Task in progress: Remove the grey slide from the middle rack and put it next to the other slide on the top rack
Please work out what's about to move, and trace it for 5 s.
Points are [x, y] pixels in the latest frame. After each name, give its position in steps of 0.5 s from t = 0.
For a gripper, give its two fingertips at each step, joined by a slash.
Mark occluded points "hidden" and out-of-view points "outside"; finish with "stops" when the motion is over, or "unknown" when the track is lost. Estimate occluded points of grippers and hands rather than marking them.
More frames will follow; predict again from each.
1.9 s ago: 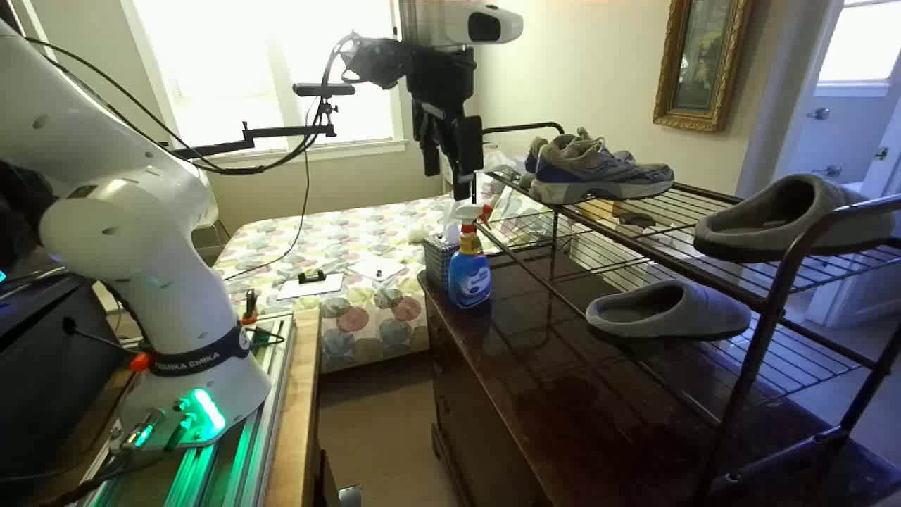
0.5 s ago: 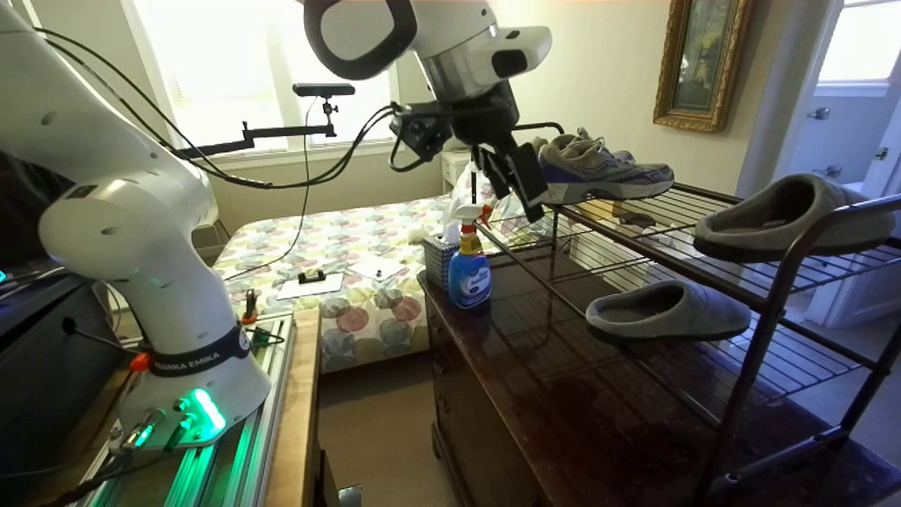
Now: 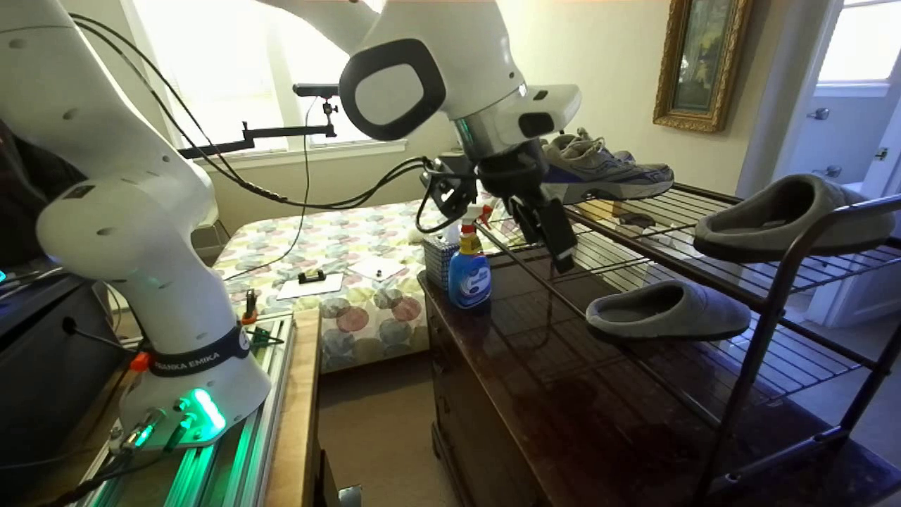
gripper: [567, 268]/[537, 243] [555, 300]/[529, 269] [553, 302]/[528, 267] [569, 312]/[550, 268] [577, 323]/[559, 279] [579, 326]/[560, 282] [614, 291]/[582, 258] [625, 308]/[590, 277] [629, 328]/[594, 297] [646, 327]/[613, 294] [657, 328]/[625, 297]

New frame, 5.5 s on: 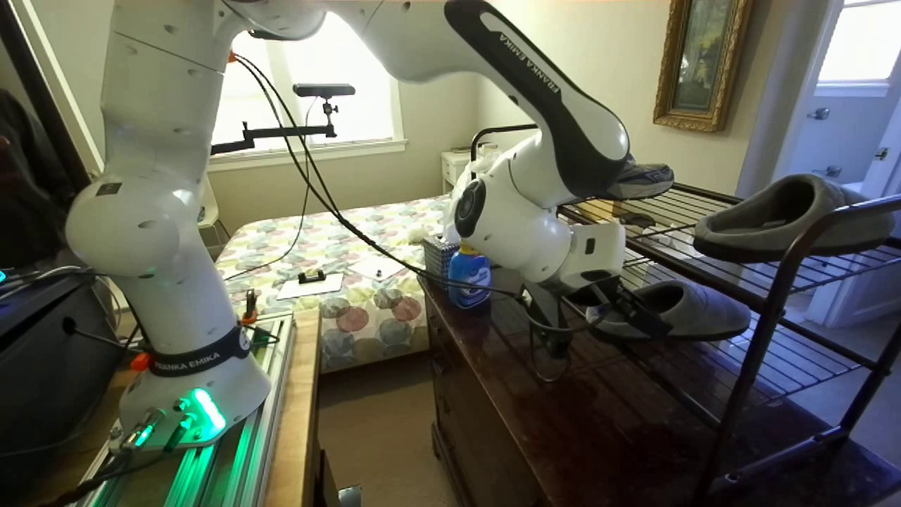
grey slide slipper: [667, 311] [666, 311] [665, 311] [655, 313] [605, 321] [551, 344] [506, 396] [519, 358] [533, 320] [518, 237] [486, 136]
gripper: [663, 330]/[633, 302] [667, 338]/[641, 312] [665, 332]/[656, 323] [649, 331]/[647, 329] [604, 341]/[602, 339] [550, 368]/[548, 366] [504, 407]/[502, 405] [514, 387]/[512, 385] [543, 333]/[540, 332] [522, 227]/[520, 226] [488, 107]/[486, 108]

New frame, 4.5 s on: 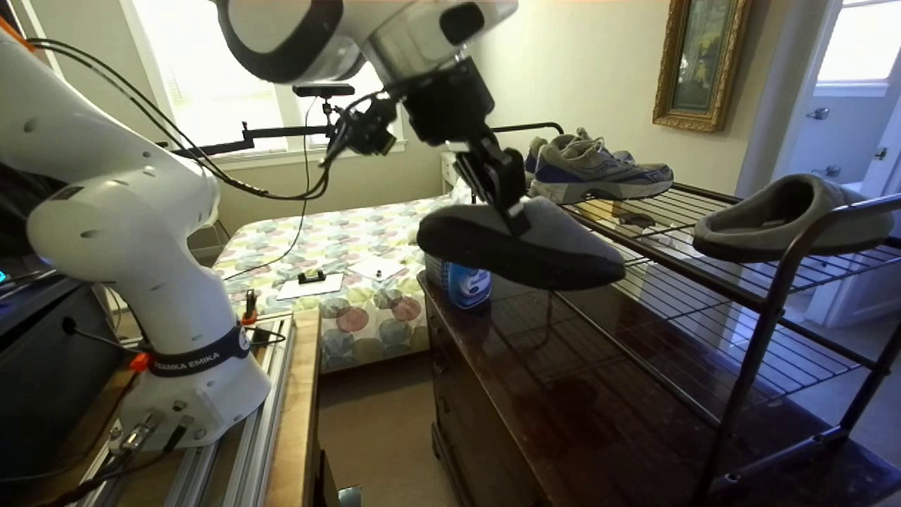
grey slide slipper: [521, 245] [486, 137] [487, 123] [535, 95] [583, 64] [613, 42] [619, 43] [668, 46] [737, 65] [725, 107] [706, 131]
gripper: [526, 235]/[524, 234] [488, 111]/[486, 112] [490, 104]/[488, 104] [536, 65]/[535, 66] [582, 54]/[580, 54] [620, 19]/[618, 19] [613, 40]/[612, 39] [666, 20]/[664, 19] [743, 46]/[740, 46] [733, 95]/[731, 94] [722, 114]/[720, 113]

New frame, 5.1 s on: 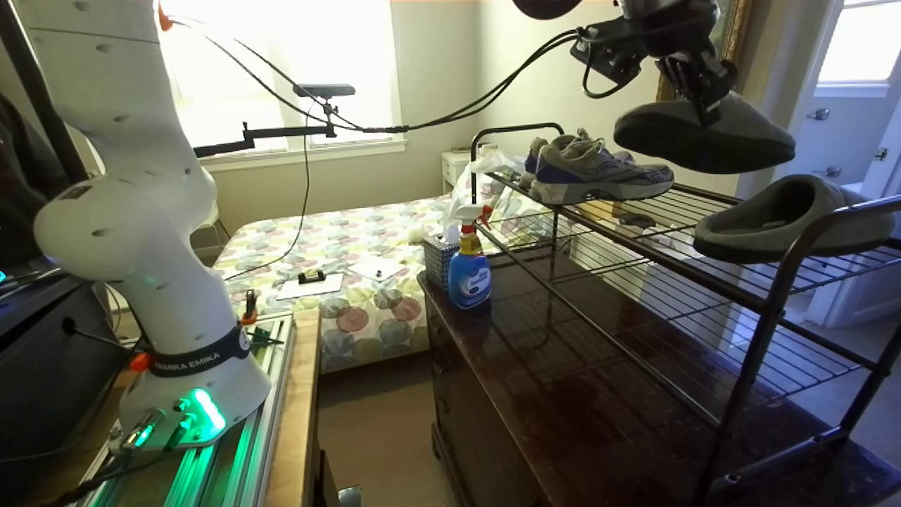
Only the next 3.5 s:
grey slide slipper: [704, 134] [675, 164] [687, 154] [711, 161] [718, 169] [722, 182] [724, 189] [715, 201]
gripper: [714, 122]/[711, 121] [690, 161]/[688, 159] [700, 147]/[698, 145] [732, 151]/[730, 149] [731, 169]/[729, 167] [743, 197]/[742, 195] [753, 211]/[751, 210] [737, 215]/[734, 212]

